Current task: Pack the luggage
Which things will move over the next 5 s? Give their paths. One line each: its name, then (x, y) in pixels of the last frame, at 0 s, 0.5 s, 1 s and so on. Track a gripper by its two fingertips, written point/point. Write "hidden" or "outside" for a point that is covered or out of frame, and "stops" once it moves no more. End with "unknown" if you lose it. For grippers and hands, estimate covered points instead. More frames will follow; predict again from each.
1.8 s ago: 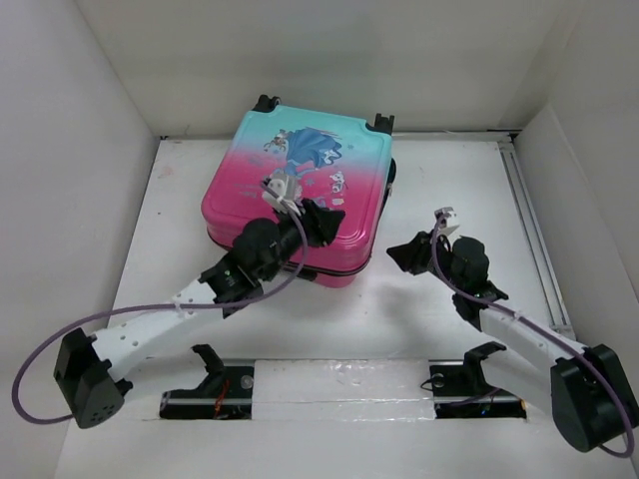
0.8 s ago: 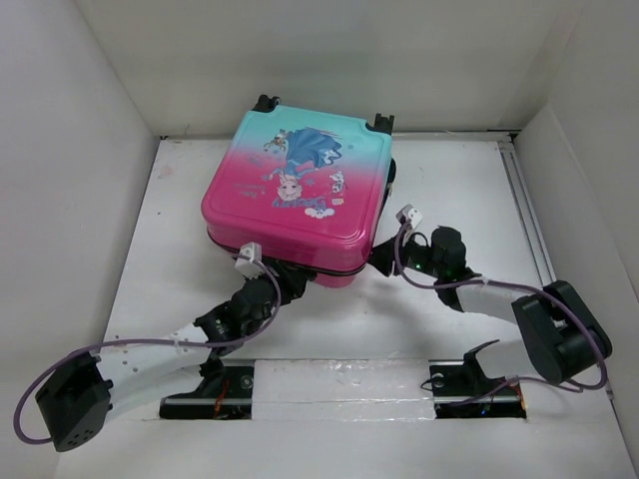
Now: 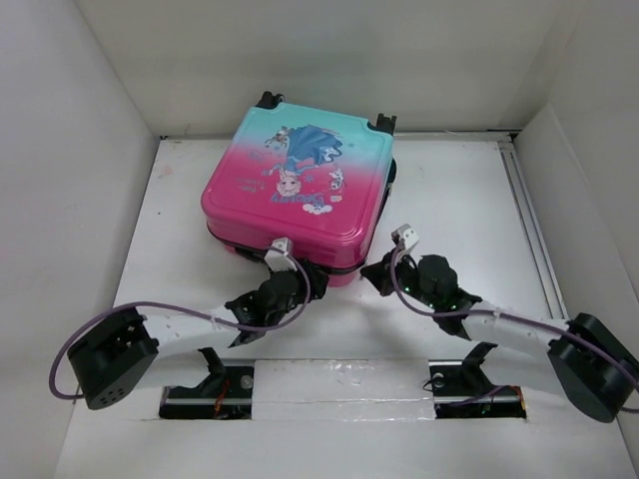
pink and teal suitcase: (300, 190) (316, 183) (316, 183) (316, 183) (320, 184) (361, 199) (363, 201) (378, 210) (388, 217) stops
robot's left gripper: (309, 277)/(326, 274) (320, 272)/(338, 270) (278, 251)/(302, 243) (177, 195)/(188, 171) (222, 200)/(229, 179) (266, 230)/(276, 213) (267, 240)/(277, 224) (256, 194)/(272, 174) (271, 160)/(287, 137) (288, 160)/(295, 137) (296, 153)/(298, 137)
robot's right gripper: (359, 271)/(359, 271) (340, 280)/(340, 280) (334, 278)/(334, 278) (337, 280)/(337, 280) (338, 280)/(338, 280) (307, 280)/(307, 280) (283, 279)/(283, 279) (335, 315)/(335, 315) (349, 320)/(349, 320) stops

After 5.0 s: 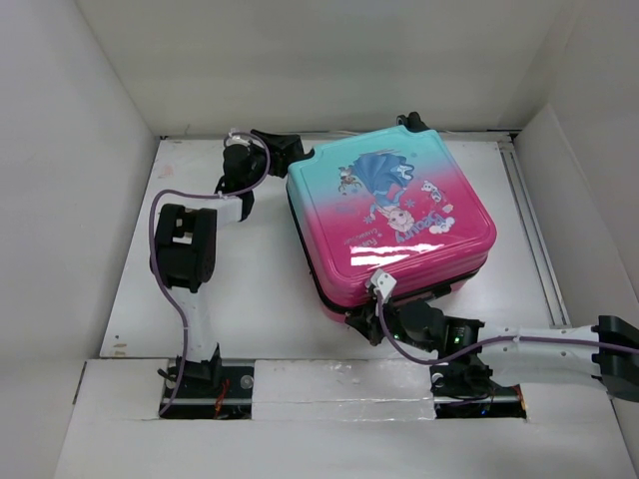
pink and teal suitcase: (388, 217) (352, 198) (317, 179) (316, 191) (321, 183) (322, 187) (323, 187) (323, 192) (350, 187) (400, 185) (420, 181)
robot's left gripper: (297, 153)/(298, 137) (270, 156)/(271, 139) (209, 209)/(209, 193) (199, 217)/(203, 200) (201, 205)/(204, 192) (199, 204)/(202, 191) (203, 205)/(207, 192) (196, 197)/(199, 184) (222, 205)/(227, 193) (298, 223)/(304, 217) (332, 231)/(349, 224)
robot's right gripper: (345, 318)/(345, 318) (349, 310)/(349, 310) (374, 251)/(374, 251) (366, 275)/(366, 275) (385, 262)/(385, 262) (367, 272)/(367, 272) (376, 264)/(376, 264) (352, 299)/(352, 299) (388, 226)/(388, 226) (335, 265)/(335, 265) (362, 263)/(362, 263)

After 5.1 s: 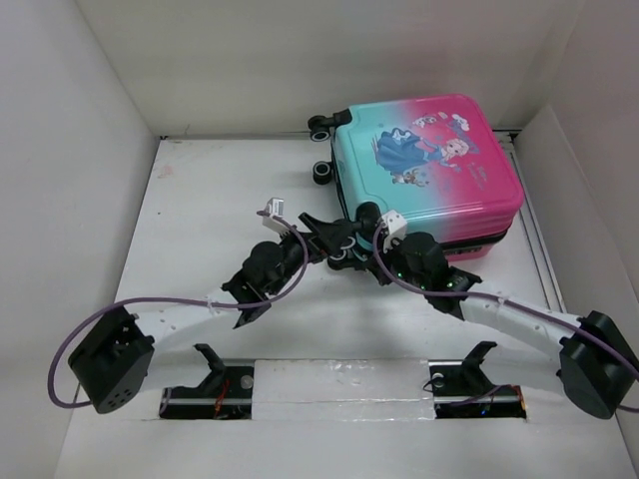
pink and teal suitcase: (422, 181) (423, 182) (422, 183) (422, 184) (422, 185) (422, 186) (422, 186) (407, 181) (357, 168) (354, 177) (362, 171)
robot's left gripper: (331, 231)/(350, 223) (291, 151)/(307, 131) (307, 137)/(320, 116) (316, 131)/(319, 121) (320, 142)/(323, 122) (321, 140)/(321, 120) (320, 135)/(319, 121) (303, 142)/(302, 129) (253, 190)/(252, 179) (260, 211)/(263, 200) (275, 213)/(281, 202)
robot's right gripper: (362, 263)/(362, 263) (365, 269)/(365, 269) (363, 271)/(363, 271) (362, 272)/(362, 272) (362, 273)/(362, 273) (363, 275)/(363, 275) (363, 275)/(363, 275) (368, 274)/(368, 274) (399, 239)/(399, 239) (372, 255)/(372, 255) (363, 242)/(363, 242)

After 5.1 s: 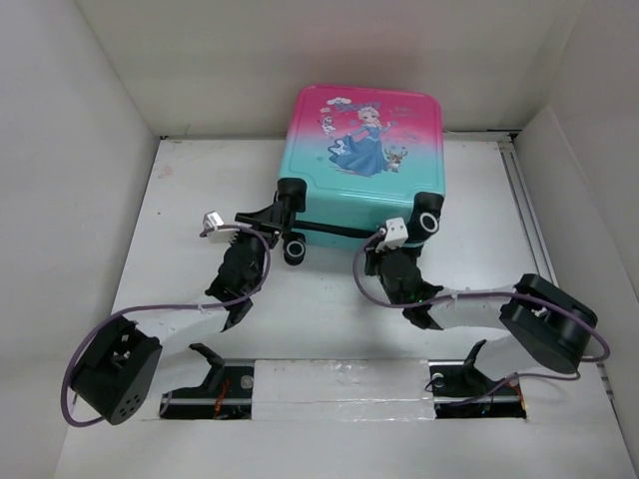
pink and teal suitcase: (363, 170) (383, 182) (397, 189) (403, 181) (418, 177) (433, 173) (437, 182) (437, 199) (438, 197) (442, 191) (430, 187)
robot's left gripper: (275, 213)/(282, 202) (286, 223)/(296, 215) (309, 239)/(318, 234) (339, 240)/(351, 237) (400, 250)/(412, 248) (437, 252)/(450, 250) (426, 255)/(454, 257) (343, 219)/(369, 217) (347, 239)/(371, 242) (364, 238)/(387, 241) (375, 245)/(387, 246)
robot's right gripper: (361, 245)/(361, 245) (374, 258)/(374, 258) (340, 262)/(340, 262) (346, 259)/(346, 259) (393, 264)/(393, 264) (419, 261)/(419, 261) (405, 270)/(405, 270) (364, 281)/(364, 281) (370, 279)/(370, 279) (370, 263)/(370, 263) (370, 256)/(370, 256)

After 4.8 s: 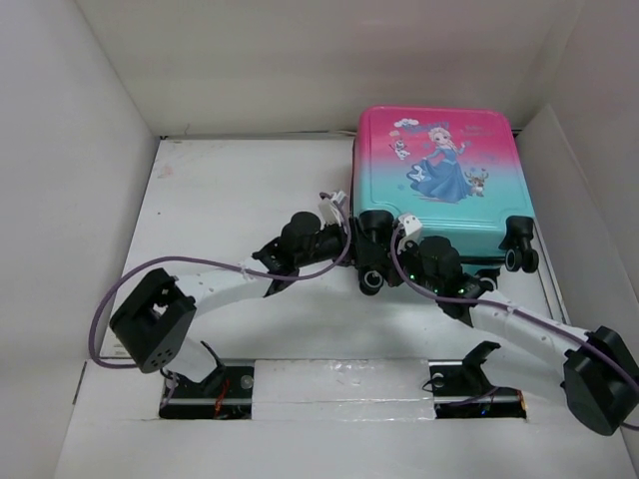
pink and teal suitcase: (442, 191) (415, 183) (381, 177) (352, 177) (342, 171) (342, 171) (344, 170) (347, 167) stops
robot's left gripper: (371, 250)/(386, 251) (349, 227)/(359, 226) (259, 219)/(260, 218) (268, 241)/(289, 234) (298, 245)/(315, 244) (326, 250)/(346, 251) (343, 245)/(354, 245) (355, 243)/(365, 242) (359, 239)/(369, 237) (358, 238)/(377, 233) (326, 191)/(355, 191)
robot's right gripper: (370, 263)/(370, 263) (357, 244)/(357, 244) (300, 219)/(300, 219) (326, 256)/(326, 256) (342, 255)/(342, 255) (347, 254)/(347, 254) (345, 262)/(345, 262) (332, 265)/(332, 265) (315, 247)/(315, 247) (299, 252)/(309, 252) (302, 305)/(321, 292)

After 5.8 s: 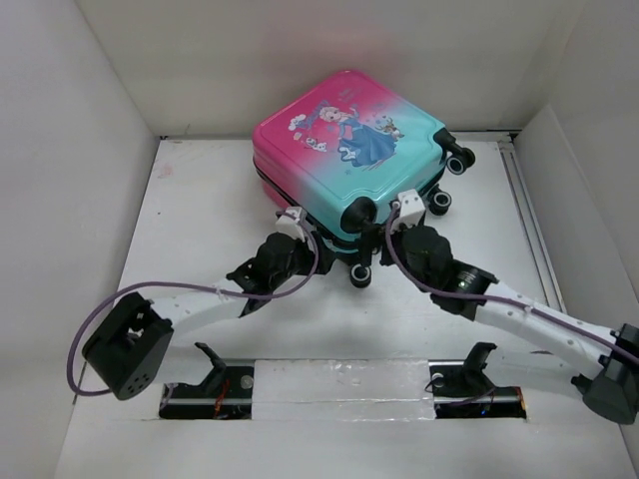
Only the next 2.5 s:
pink and teal suitcase: (351, 165) (351, 165) (351, 165) (351, 165) (348, 167) (341, 185)
robot's left gripper: (313, 252)/(335, 254) (328, 245)/(343, 247) (332, 245)/(336, 246) (319, 238)/(323, 238) (294, 237)/(307, 234) (240, 221)/(269, 209)
robot's right gripper: (357, 237)/(391, 226) (362, 238)/(390, 226) (359, 238)/(375, 229) (362, 238)/(377, 229) (349, 248)/(363, 238) (328, 276)/(344, 262)

